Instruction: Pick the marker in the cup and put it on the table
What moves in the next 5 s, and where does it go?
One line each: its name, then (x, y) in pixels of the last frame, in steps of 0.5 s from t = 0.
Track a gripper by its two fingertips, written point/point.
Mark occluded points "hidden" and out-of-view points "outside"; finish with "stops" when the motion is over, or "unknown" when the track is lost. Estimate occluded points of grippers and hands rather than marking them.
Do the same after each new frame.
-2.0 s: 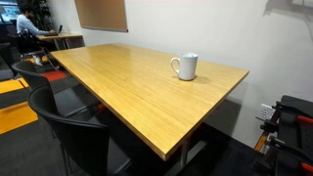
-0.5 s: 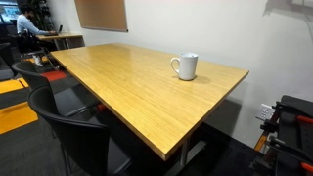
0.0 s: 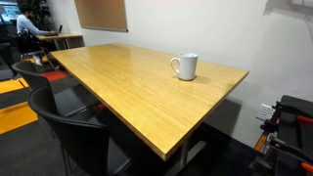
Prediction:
gripper: outside outside outside outside outside (223, 5)/(203, 2) (213, 18)/(195, 15) (206, 29)/(188, 27) (204, 33)/(187, 32) (204, 38)/(187, 37) (201, 43)/(185, 43)

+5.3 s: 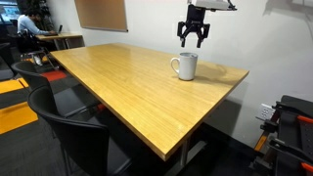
white marker with black cap: (189, 65) (189, 65) (189, 65) (189, 65) (189, 65) (189, 65) (188, 64) (188, 62) (190, 56) (192, 50) (191, 45)
gripper: (198, 48)/(184, 47) (194, 55)/(183, 55) (192, 56)/(183, 56) (192, 57)/(184, 57) (192, 59)/(184, 59) (193, 58)/(186, 58) (191, 58)/(188, 58) (192, 56)/(189, 56) (194, 48)/(190, 48) (196, 41)/(192, 41) (196, 37)/(192, 36)

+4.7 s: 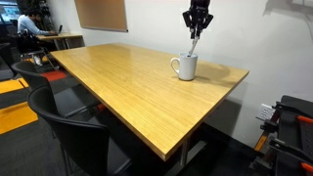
white marker with black cap: (192, 48) (191, 44) (191, 43) (191, 41) (194, 39) (199, 39) (204, 41) (207, 45) (208, 49) (207, 53) (199, 69)
gripper: (197, 39)/(193, 39) (195, 36)/(191, 36) (194, 35)/(191, 34) (195, 33)/(191, 33) (197, 32)/(192, 31) (203, 31)/(199, 31) (208, 34)/(204, 34) (210, 40)/(206, 40) (208, 44)/(205, 44) (207, 48)/(204, 48) (207, 49)/(199, 48)

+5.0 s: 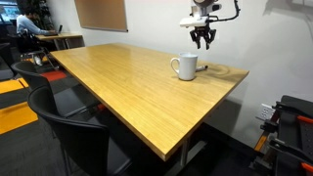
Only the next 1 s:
gripper: (207, 49)/(199, 48) (206, 44)/(191, 44) (204, 38)/(186, 38)

